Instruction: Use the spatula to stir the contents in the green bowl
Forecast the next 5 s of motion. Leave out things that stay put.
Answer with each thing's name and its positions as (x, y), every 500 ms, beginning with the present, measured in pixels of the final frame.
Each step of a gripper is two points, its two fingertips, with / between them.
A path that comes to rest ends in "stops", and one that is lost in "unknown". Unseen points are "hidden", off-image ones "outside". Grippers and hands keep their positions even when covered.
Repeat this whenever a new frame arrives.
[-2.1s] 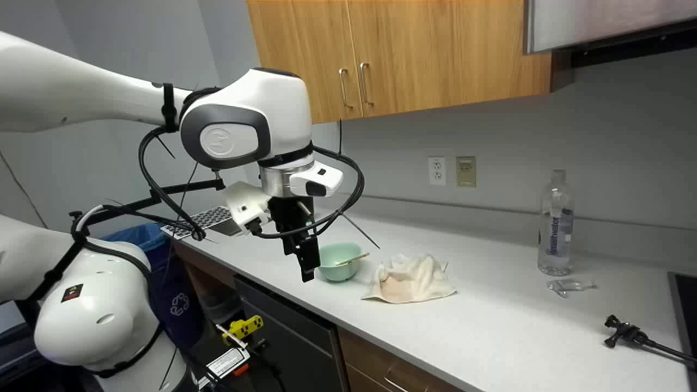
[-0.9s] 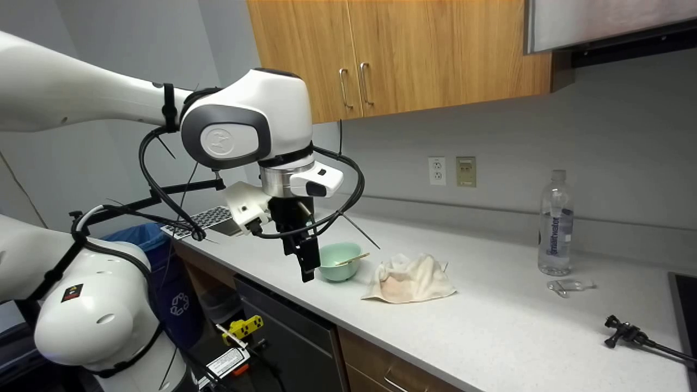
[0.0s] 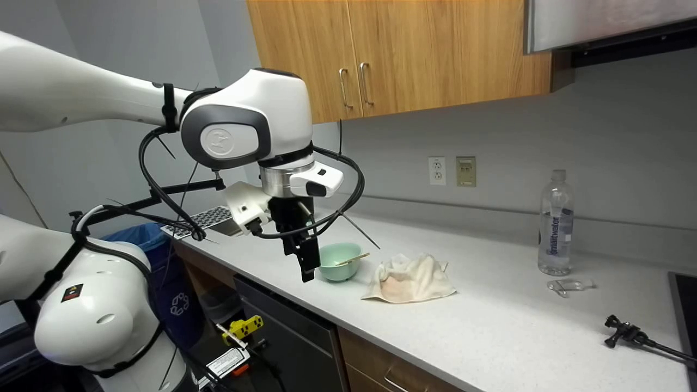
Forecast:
gripper: (308, 280)/(291, 256) (308, 281)/(291, 257) (310, 278)/(291, 258) (311, 278)/(292, 260) (318, 269)/(300, 250) (334, 247)/(316, 230) (336, 243)/(319, 228) (350, 235)/(340, 219) (354, 236)/(351, 220) stops

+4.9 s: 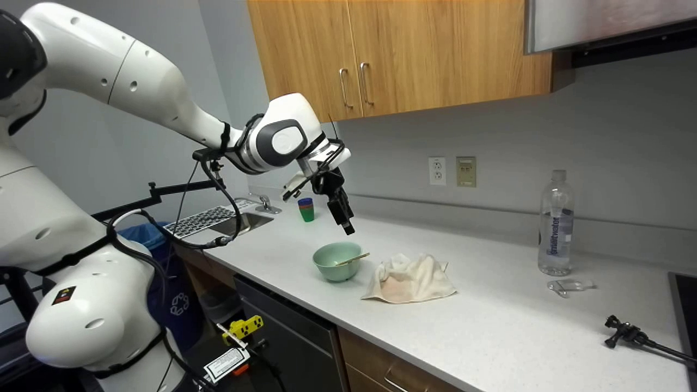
yellow spatula with wooden handle: (346, 262) (346, 262) (346, 262) (346, 262) (346, 262) (346, 262) (347, 262) (351, 259) (355, 255) (353, 245) (351, 240)
gripper: (352, 232)/(351, 218) (350, 237)/(352, 222) (346, 245)/(353, 228) (345, 250)/(357, 233) (346, 257)/(364, 240) (357, 266)/(376, 249) (362, 267)/(377, 254) (371, 260)/(375, 256) (375, 251)/(378, 248) (375, 231)/(377, 228) (366, 226)/(368, 223)

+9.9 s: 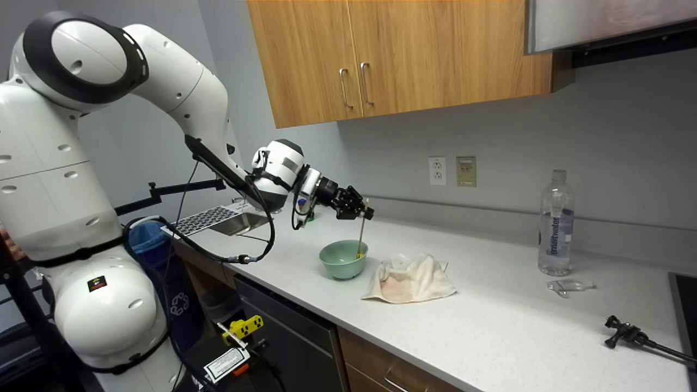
yellow spatula with wooden handle: (362, 234) (345, 238) (343, 241) (339, 240) (334, 238) (331, 237) (344, 236) (354, 234) (355, 231) (351, 234) (347, 238)
green bowl: (344, 259) (342, 259) (337, 258) stops
gripper: (371, 216)/(372, 213) (360, 218)/(361, 215) (359, 224)/(360, 220) (367, 218)/(368, 215) (353, 217)/(354, 213) (349, 224)/(350, 220) (359, 219)/(360, 216) (366, 213)/(367, 209) (364, 211)/(365, 207) (360, 218)/(361, 214) (354, 223)/(355, 220)

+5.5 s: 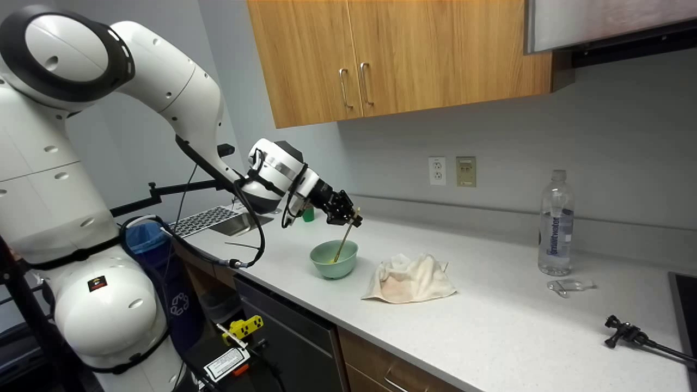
yellow spatula with wooden handle: (343, 242) (358, 230) (359, 230) (355, 235) (353, 240) (358, 246) (360, 254) stops
gripper: (359, 224)/(360, 220) (368, 211)/(368, 207) (366, 206)/(367, 203) (360, 222)/(361, 219) (364, 224)/(364, 221) (363, 227)/(365, 220) (358, 231)/(364, 213) (351, 225)/(360, 205) (343, 216)/(356, 194) (331, 205)/(347, 180) (326, 205)/(344, 180)

